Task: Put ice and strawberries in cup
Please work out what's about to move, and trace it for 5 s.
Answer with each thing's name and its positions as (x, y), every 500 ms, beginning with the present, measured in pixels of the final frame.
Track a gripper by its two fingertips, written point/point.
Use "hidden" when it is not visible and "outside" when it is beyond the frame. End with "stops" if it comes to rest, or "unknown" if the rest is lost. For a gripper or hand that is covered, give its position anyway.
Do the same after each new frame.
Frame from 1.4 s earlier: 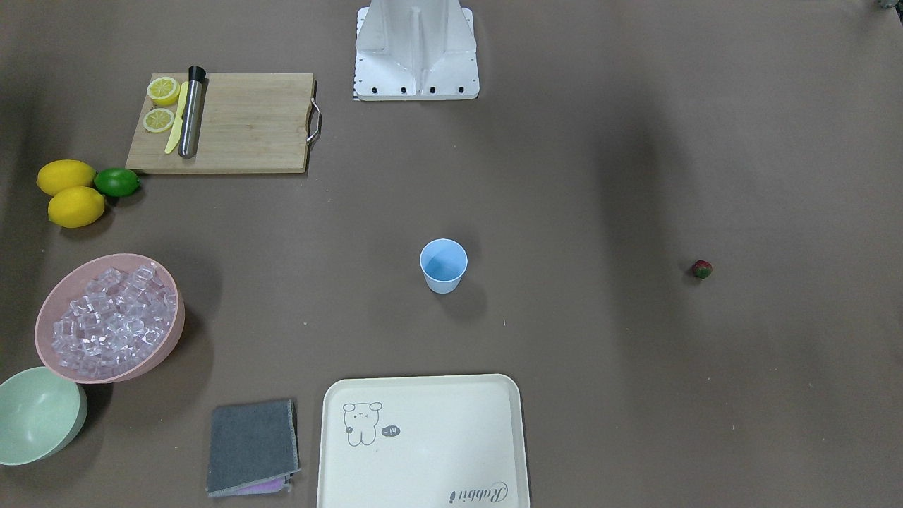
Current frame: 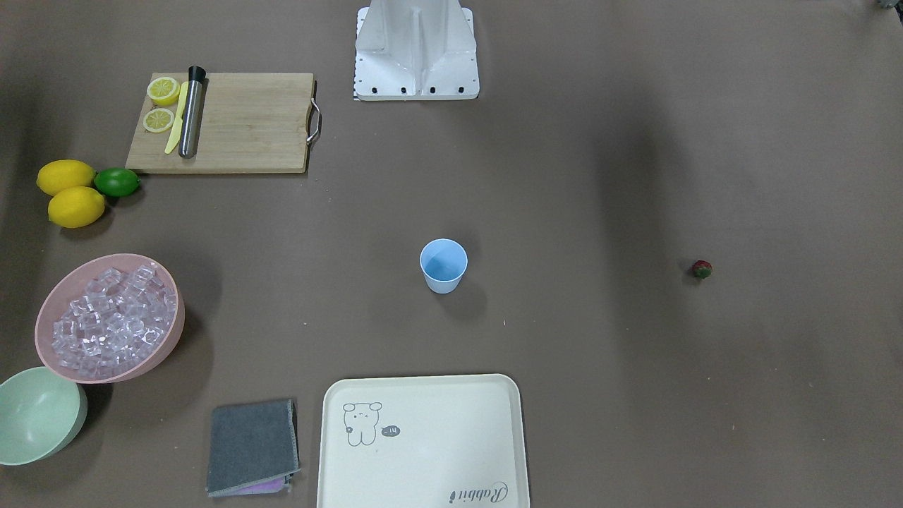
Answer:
robot's right gripper: outside outside outside outside outside outside outside (92, 270)/(25, 293) (119, 298)/(58, 324) (133, 298)/(75, 323) (144, 308)/(87, 332)

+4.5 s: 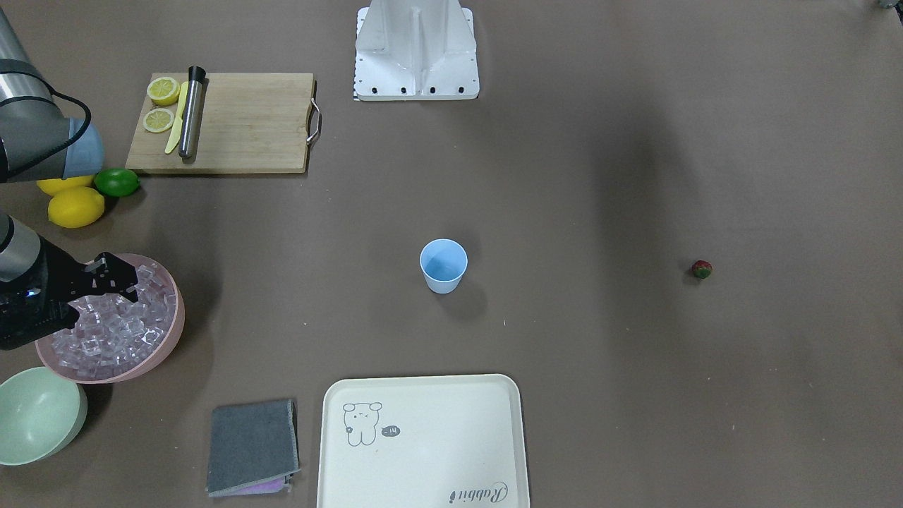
clear ice cube: (116, 322) (116, 322) (116, 322) (116, 322) (106, 324) (193, 302) (301, 274) (410, 247) (441, 255) (442, 264) (442, 266)
robot's right gripper: (132, 297)/(74, 322) (144, 307)/(86, 332) (147, 309)/(92, 333) (144, 313)/(106, 328) (135, 319)/(104, 331) (126, 296)/(91, 308) (265, 257)/(232, 265) (416, 238)/(387, 240) (465, 244)/(436, 244) (462, 253)/(433, 253) (458, 250)/(426, 249)

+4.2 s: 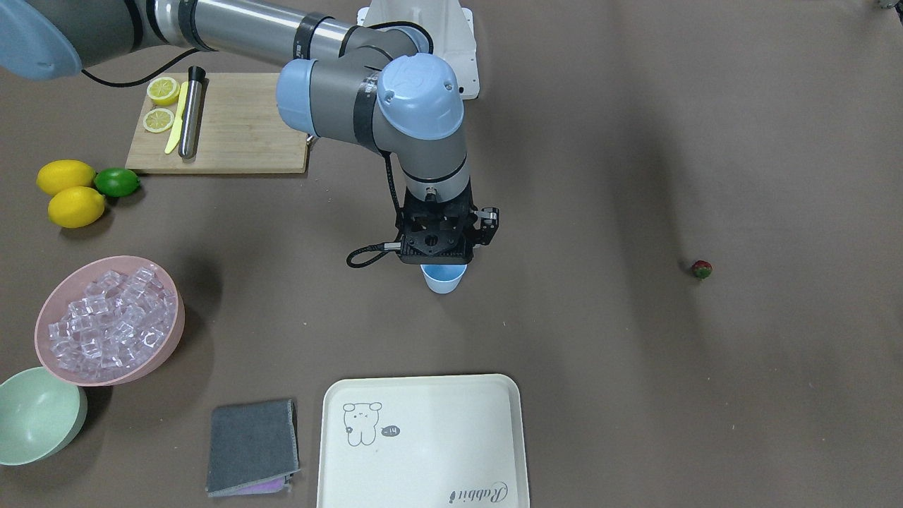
robot's right gripper: (466, 249)/(437, 249) (457, 254)/(429, 254) (468, 245)/(419, 243) (397, 260)/(339, 262) (204, 281)/(137, 299) (114, 285)/(52, 306) (131, 301)/(75, 318) (143, 309)/(94, 325) (144, 314)/(96, 330) (149, 323)/(105, 339) (146, 322)/(108, 335)

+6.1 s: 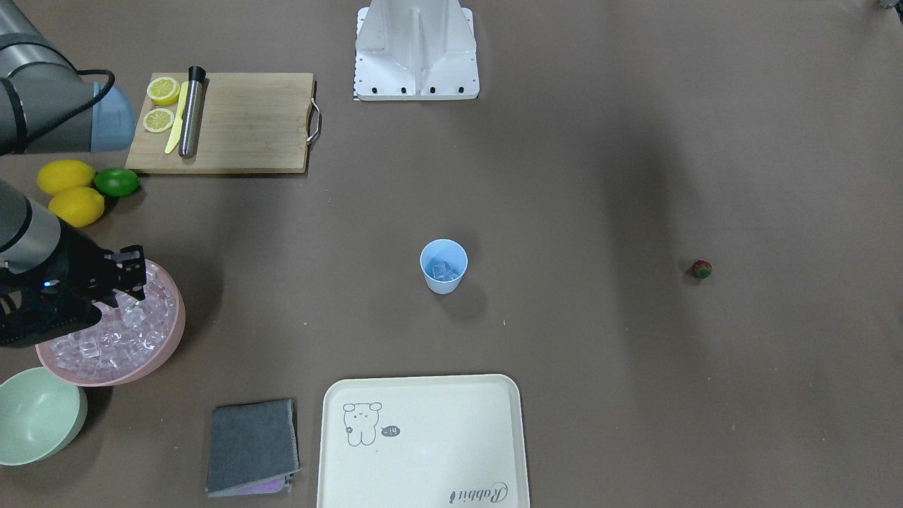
clear ice cube: (106, 306) (240, 283) (374, 260) (442, 252) (442, 258) (443, 264) stops
robot's left gripper: outside outside outside outside outside outside outside/(851, 203) (771, 229)/(724, 215) (728, 257)/(682, 245) (721, 270)/(679, 260) (719, 277)/(681, 267)
robot's right gripper: (142, 295)/(121, 302) (339, 229)/(320, 232) (454, 231)/(436, 229) (454, 246)/(436, 244) (455, 249)/(415, 244) (412, 231)/(355, 227) (297, 218)/(237, 223) (228, 229)/(166, 238) (220, 232)/(157, 241) stops

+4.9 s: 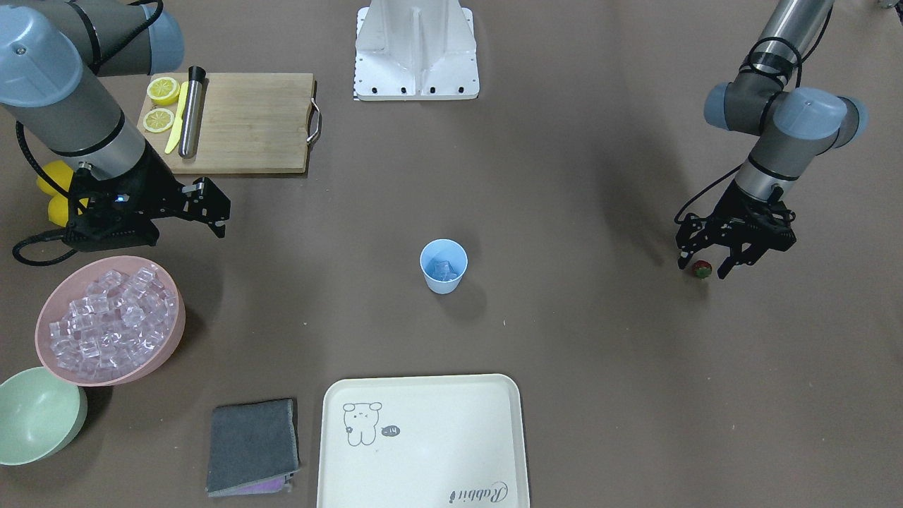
red strawberry: (701, 270) (700, 270) (693, 270) (566, 231) (498, 224) (478, 240) (458, 255) (444, 263) stops
robot's left gripper: (718, 276)/(679, 267) (707, 277)/(689, 272) (705, 280)/(687, 275) (577, 241)/(559, 237) (452, 210)/(433, 207) (449, 245)/(430, 243) (456, 266)/(438, 264) (467, 256)/(425, 251) (575, 252)/(515, 238) (781, 277)/(714, 268) outside
robot's right gripper: (220, 232)/(157, 241) (221, 233)/(159, 242) (225, 232)/(162, 241) (225, 231)/(162, 241) (225, 231)/(162, 240) (226, 232)/(164, 241) (231, 231)/(169, 240) (233, 228)/(171, 238) (166, 238)/(100, 249) outside outside

